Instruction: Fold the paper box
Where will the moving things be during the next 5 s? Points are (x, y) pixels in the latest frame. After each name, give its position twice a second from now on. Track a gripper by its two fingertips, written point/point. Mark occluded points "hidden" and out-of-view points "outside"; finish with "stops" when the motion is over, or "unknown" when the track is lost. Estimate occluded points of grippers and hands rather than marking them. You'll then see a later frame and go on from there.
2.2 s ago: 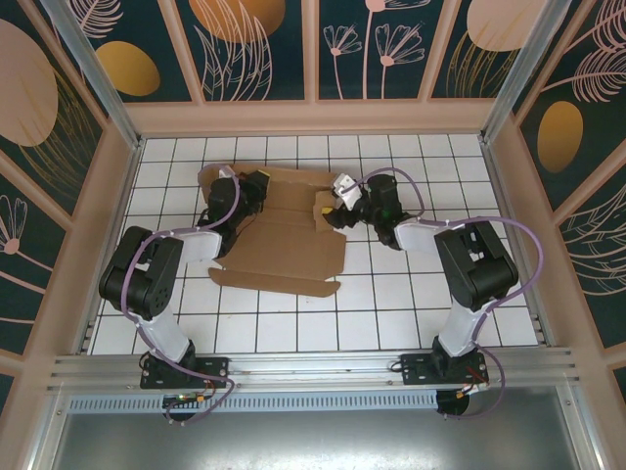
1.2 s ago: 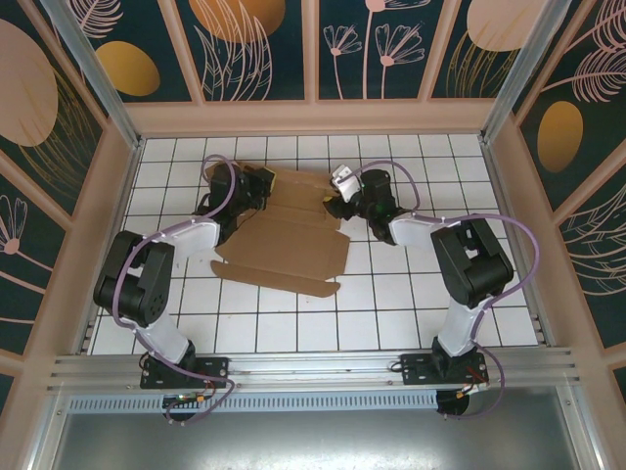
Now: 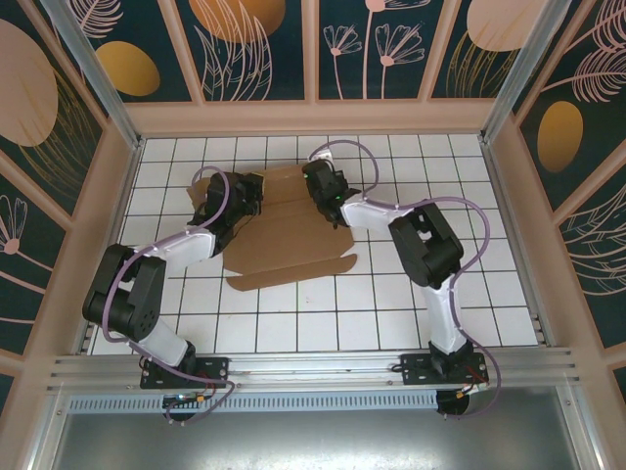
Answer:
brown cardboard box: (278, 226) (280, 226) (282, 227) (282, 228) (284, 228) (303, 230) stops
robot's left gripper: (263, 179)/(263, 179) (265, 181)/(265, 180) (268, 182)/(268, 181) (269, 183)/(269, 181) (269, 186)/(269, 181) (268, 198)/(274, 187) (243, 160)/(258, 151) (245, 186)/(262, 175) (259, 190)/(269, 182) (257, 189)/(268, 180) (238, 200)/(242, 198)
robot's right gripper: (329, 177)/(331, 176) (327, 186)/(341, 182) (346, 187)/(367, 183) (334, 198)/(351, 191) (336, 185)/(338, 184) (356, 187)/(358, 187) (366, 190)/(368, 190) (366, 191)/(368, 190) (361, 192)/(363, 191) stops

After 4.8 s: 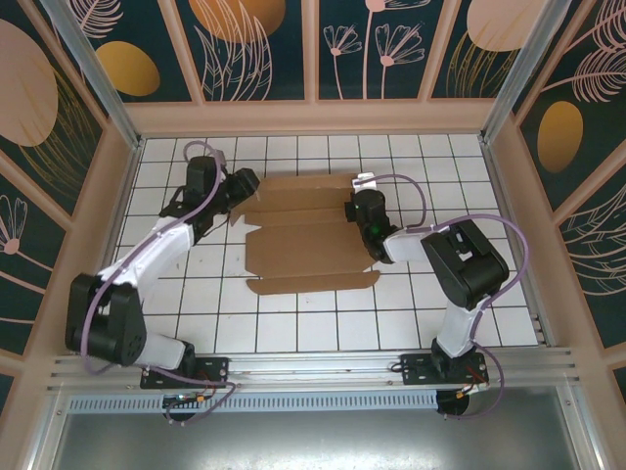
robot's left gripper: (243, 186)/(254, 178) (242, 211)/(244, 210) (238, 209)/(241, 207) (226, 207)/(236, 200) (214, 199)/(224, 189) (228, 211)/(236, 201) (242, 214)/(250, 205) (247, 218)/(255, 208) (249, 213)/(257, 204) (256, 211)/(264, 202) (253, 210)/(262, 201)
robot's right gripper: (359, 192)/(361, 192) (359, 191)/(361, 191) (358, 191)/(360, 191) (358, 190)/(360, 190) (356, 189)/(357, 189) (354, 188)/(356, 188) (352, 187)/(354, 187) (351, 187)/(353, 186) stops

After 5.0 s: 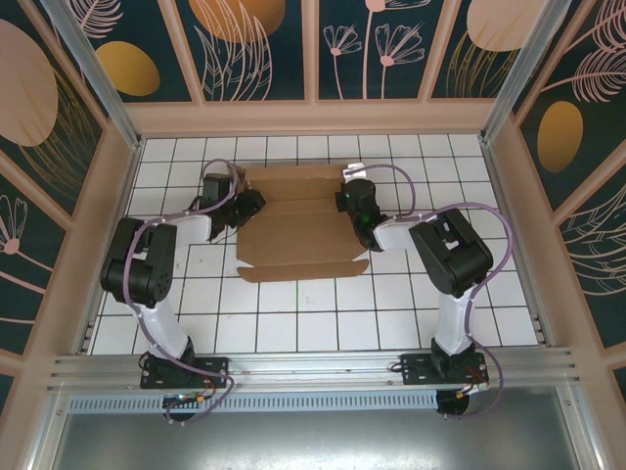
robot's left gripper: (253, 210)/(263, 201) (232, 216)/(245, 208) (182, 199)/(193, 192) (202, 192)/(219, 192) (221, 193)/(236, 197) (233, 197)/(247, 203) (241, 201)/(252, 207) (231, 200)/(245, 205) (234, 193)/(249, 198) (233, 188)/(242, 189) (232, 190)/(234, 190)
robot's right gripper: (348, 183)/(350, 183) (348, 183)/(350, 183) (348, 183)/(349, 183) (346, 183)/(348, 183) (346, 183)/(348, 183) (346, 183)/(348, 183) (344, 183)/(346, 182) (343, 182)/(345, 182) (342, 182)/(344, 182) (340, 182)/(342, 182) (335, 184)/(337, 183)

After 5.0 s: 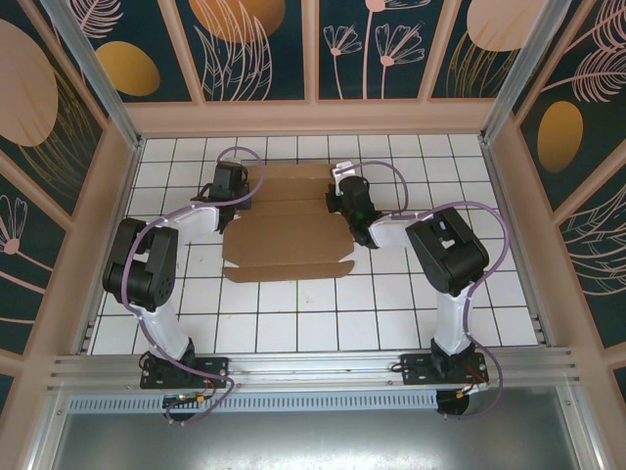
brown cardboard box: (289, 223) (290, 224) (291, 225) (291, 226) (291, 226) (292, 226) (292, 226) (292, 226) (291, 226) (295, 211) (302, 187)
robot's left gripper: (232, 190)/(234, 190) (225, 197)/(238, 195) (228, 198)/(240, 196) (227, 201)/(248, 197) (217, 199)/(242, 196) (202, 182)/(233, 170) (199, 196)/(224, 180) (210, 193)/(230, 179) (217, 195)/(232, 181) (187, 146)/(215, 128) (165, 140)/(198, 121)
robot's right gripper: (335, 184)/(337, 183) (336, 185)/(338, 184) (336, 185)/(338, 185) (334, 200)/(346, 196) (333, 206)/(355, 200) (344, 188)/(361, 184) (342, 156)/(358, 158) (327, 170)/(343, 173) (328, 168)/(342, 170) (332, 145)/(345, 149) (358, 185)/(370, 192)

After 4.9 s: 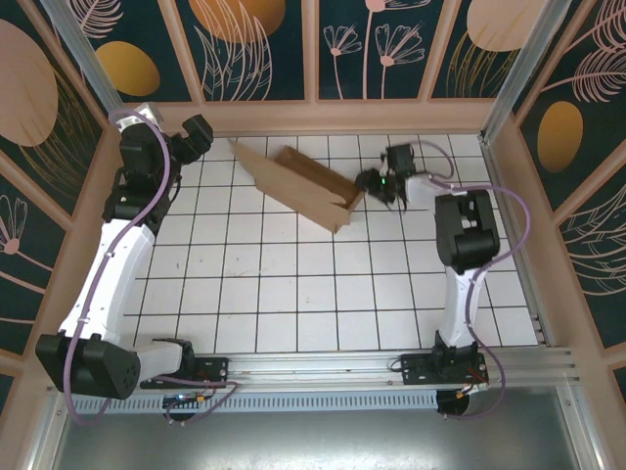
brown cardboard box: (302, 186) (297, 194) (295, 193) (292, 193) (290, 194) (290, 197) (290, 197) (290, 196) (293, 193) (298, 195) (298, 196)
robot's left gripper: (166, 140)/(198, 121) (179, 164)/(208, 145) (199, 216)/(223, 199) (201, 216)/(223, 202) (200, 213)/(222, 198) (199, 212)/(221, 197) (199, 212)/(220, 197) (198, 212)/(220, 197) (198, 212)/(220, 197) (195, 211)/(219, 196) (168, 178)/(200, 164)
robot's right gripper: (358, 184)/(370, 190) (347, 212)/(362, 214) (321, 160)/(342, 151) (310, 167)/(324, 159) (339, 198)/(345, 195) (341, 206)/(355, 202) (339, 206)/(350, 203) (343, 206)/(345, 206) (349, 203)/(351, 202) (344, 208)/(365, 201) (356, 183)/(377, 173)

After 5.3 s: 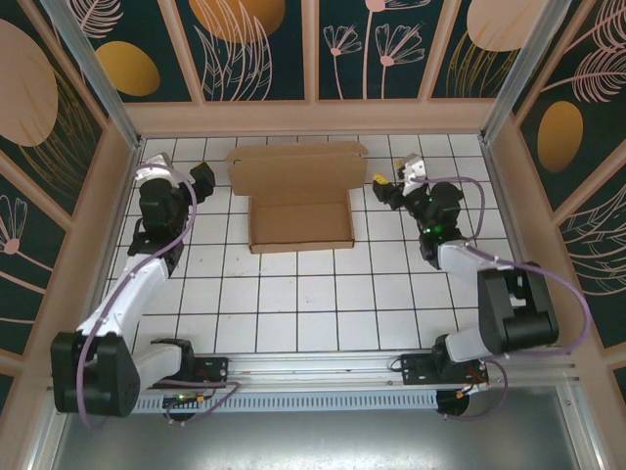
robot's left gripper: (168, 177)/(200, 164) (170, 168)/(197, 152) (196, 160)/(216, 147) (209, 164)/(224, 152) (217, 178)/(229, 165) (210, 180)/(228, 167) (195, 171)/(224, 173) (214, 158)/(239, 170) (233, 161)/(239, 165) (239, 172)/(240, 172) (237, 180)/(241, 179)
robot's right gripper: (376, 173)/(395, 162) (362, 168)/(374, 153) (358, 172)/(365, 161) (351, 168)/(353, 166) (340, 163)/(341, 162) (347, 165)/(347, 165) (351, 174)/(351, 173) (347, 177)/(348, 176) (346, 174)/(347, 174) (345, 168)/(346, 168) (342, 170)/(343, 170)

